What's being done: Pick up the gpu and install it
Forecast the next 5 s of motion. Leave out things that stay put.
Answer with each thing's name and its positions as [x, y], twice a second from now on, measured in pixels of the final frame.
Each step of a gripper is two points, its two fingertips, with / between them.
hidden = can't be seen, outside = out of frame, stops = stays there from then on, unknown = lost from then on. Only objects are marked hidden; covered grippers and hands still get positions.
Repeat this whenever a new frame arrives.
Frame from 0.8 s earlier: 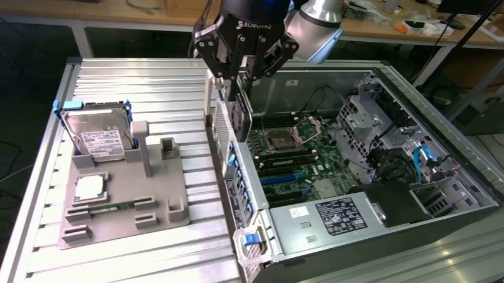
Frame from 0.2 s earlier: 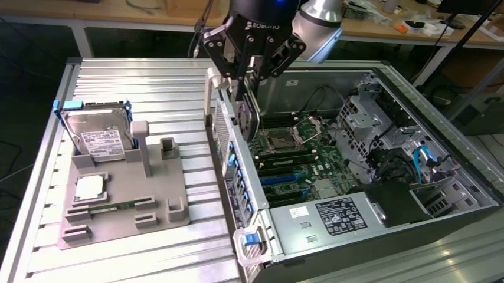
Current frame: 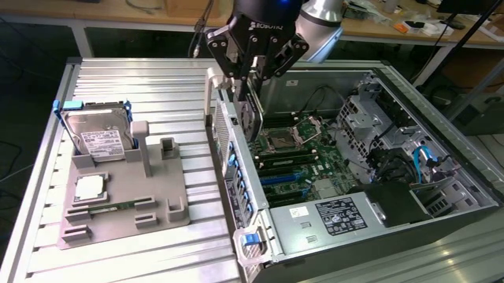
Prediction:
graphics card: [247, 108] [252, 107] [258, 107] [265, 107] [272, 107] [278, 106] [284, 106] [292, 106] [298, 105] [304, 104] [311, 103]
gripper: [253, 96]/[242, 97] [258, 96]/[248, 97] [264, 96]/[253, 97] [271, 96]/[260, 97] [278, 96]/[268, 97] [285, 96]/[275, 97] [291, 96]/[281, 97] [298, 96]/[289, 97] [305, 96]/[296, 96] [311, 96]/[302, 96] [316, 96]/[307, 96]

